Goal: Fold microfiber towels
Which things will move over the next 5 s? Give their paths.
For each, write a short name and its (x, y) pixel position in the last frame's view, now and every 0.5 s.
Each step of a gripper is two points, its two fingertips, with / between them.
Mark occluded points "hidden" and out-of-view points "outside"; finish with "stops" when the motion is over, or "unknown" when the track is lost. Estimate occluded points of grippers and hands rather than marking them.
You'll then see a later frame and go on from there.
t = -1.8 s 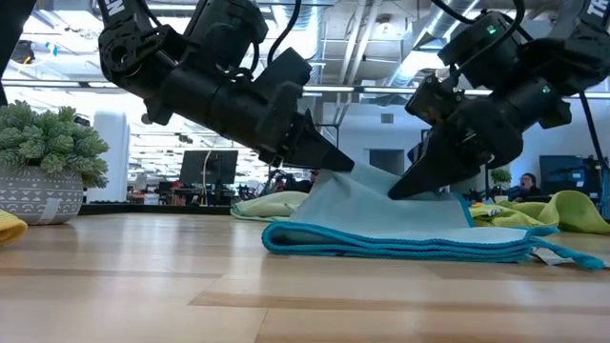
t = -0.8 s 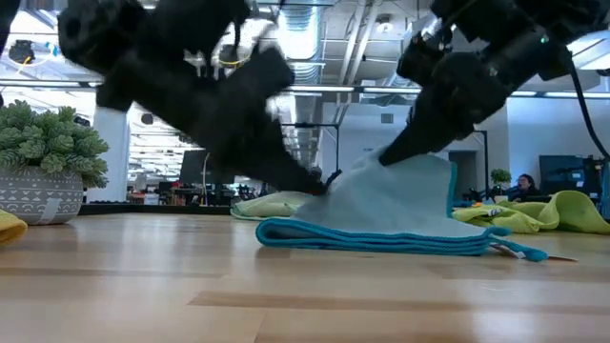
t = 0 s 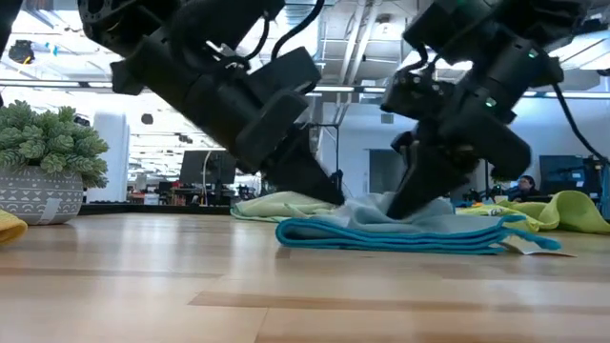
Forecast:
gray towel with teal trim: (397, 227) (397, 227) (389, 228) (373, 229) (360, 232) (372, 235) (417, 236) (445, 239) (448, 242) (447, 243) (441, 242)
robot's left gripper: (335, 201)/(343, 204) (334, 196)/(342, 198) (321, 219)/(327, 222) (290, 197)/(288, 199) (260, 233)/(261, 241) (254, 242)/(255, 244) (344, 136)/(352, 125) (289, 229)/(300, 235) (303, 189)/(315, 193) (273, 224)/(283, 232) (281, 202)/(291, 209)
robot's right gripper: (391, 215)/(390, 215) (380, 198)/(382, 196) (393, 171)/(396, 171) (479, 163)/(460, 166) (418, 246)/(418, 245) (448, 161)/(446, 163) (471, 200)/(470, 200) (516, 248)/(505, 245) (547, 238)/(524, 236) outside outside/(598, 208)

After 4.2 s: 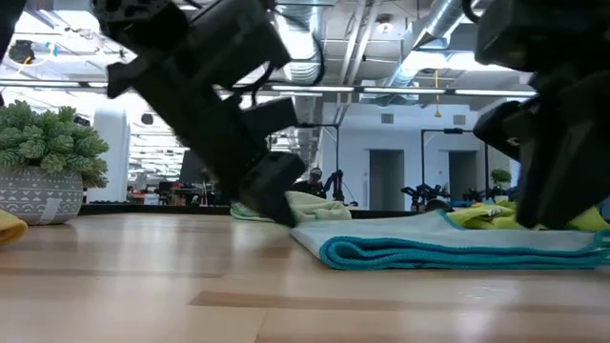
gray towel with teal trim: (450, 243) (444, 242) (439, 241) (436, 241) (436, 241) (436, 241) (436, 241) (436, 241) (441, 243) (424, 230) (412, 219)
robot's left gripper: (283, 218)/(293, 225) (275, 208)/(285, 215) (282, 203)/(292, 209) (282, 205)/(292, 211) (282, 205)/(292, 211) (281, 192)/(291, 198) (280, 185)/(290, 190) (274, 188)/(283, 193) (274, 187)/(283, 193) (270, 168)/(273, 174) (291, 212)/(293, 224)
robot's right gripper: (549, 223)/(524, 222) outside (607, 196)/(566, 194) outside/(545, 208) outside/(542, 202) (520, 189)/(486, 178) (379, 174)/(373, 177) (359, 223)/(354, 232) (366, 238)/(363, 240) (368, 197)/(368, 197) (382, 170)/(381, 170)

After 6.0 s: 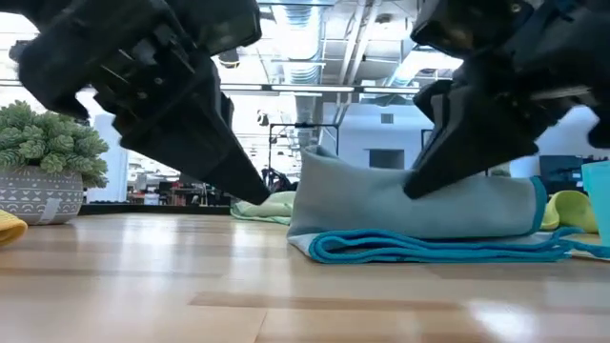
gray towel with teal trim: (420, 212) (424, 215) (427, 217) (427, 221) (424, 216) (423, 222) (424, 232) (410, 219) (418, 216) (425, 228) (429, 234)
robot's left gripper: (266, 199)/(266, 203) (266, 199)/(266, 204) (325, 206)/(326, 215) (314, 264)/(306, 279) (289, 223)/(277, 234) (320, 151)/(328, 153) (326, 243)/(327, 252) (349, 165)/(357, 166) (324, 82)/(333, 85) (345, 169)/(352, 180) (345, 201)/(354, 214)
robot's right gripper: (411, 191)/(410, 191) (422, 188)/(420, 186) (426, 199)/(423, 197) (437, 206)/(433, 204) (427, 193)/(422, 191) (433, 200)/(418, 193) (484, 226)/(445, 207) (447, 195)/(444, 193) (410, 152)/(409, 149) (462, 196)/(458, 192) (484, 213)/(476, 207)

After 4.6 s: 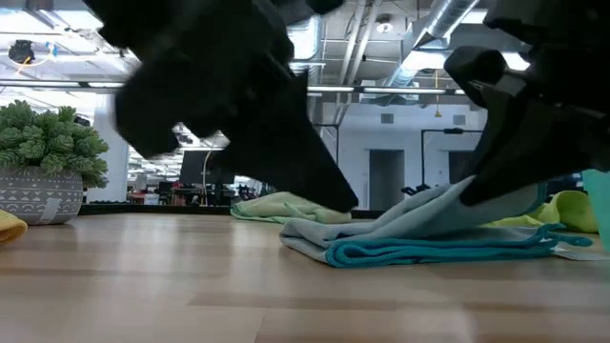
gray towel with teal trim: (426, 231) (429, 235) (429, 239) (429, 241) (429, 240) (425, 241) (428, 230) (445, 204) (484, 116) hidden hidden
robot's left gripper: (347, 192)/(354, 206) (345, 201)/(354, 214) (368, 221)/(381, 228) (357, 196)/(366, 194) (325, 250)/(333, 263) (319, 221)/(324, 236) (221, 169)/(218, 187) (194, 186)/(191, 206) (197, 165)/(196, 186) (203, 169)/(203, 189) (204, 169)/(203, 189)
robot's right gripper: (468, 201)/(462, 197) (489, 216)/(475, 206) (479, 176)/(464, 171) (494, 239)/(484, 236) (476, 225)/(472, 221) (488, 204)/(482, 202) (356, 198)/(348, 201) (373, 252)/(366, 250) (467, 68)/(462, 70) outside outside

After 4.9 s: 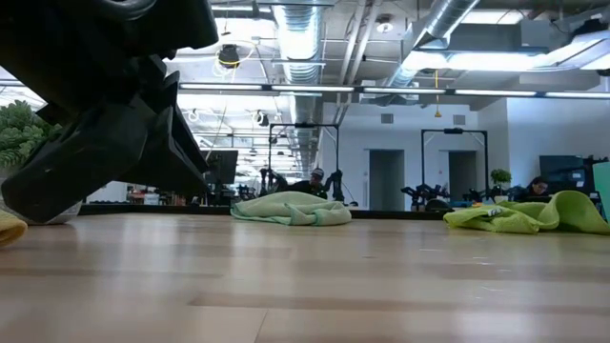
teal plastic bin: (603, 191) (601, 195) (591, 207) (591, 207) (591, 207) (591, 207) (591, 207) (592, 207) (592, 207) (591, 207) (580, 207)
robot's left gripper: (203, 169)/(203, 189) (205, 170)/(205, 190) (209, 171)/(209, 191) (212, 172)/(212, 192) (215, 177)/(216, 197) stops

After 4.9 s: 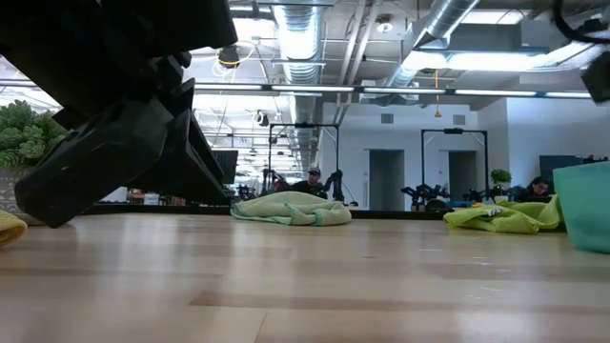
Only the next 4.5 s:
teal plastic bin: (584, 207) (563, 206) (550, 206) stops
robot's left gripper: (219, 179)/(219, 199) (218, 181)/(218, 201) (216, 183)/(216, 203) (218, 182)/(217, 203) (269, 189)/(273, 194) (281, 201)/(298, 199) (309, 197)/(315, 195) (315, 85)/(315, 85) (297, 170)/(308, 168) (295, 223)/(307, 219)
robot's right gripper: outside outside outside (446, 147)/(448, 148) (385, 177)/(384, 177) (367, 218)/(367, 212) (345, 191)/(345, 183) (372, 117)/(372, 115) (359, 148)/(359, 145) (357, 146)/(358, 142)

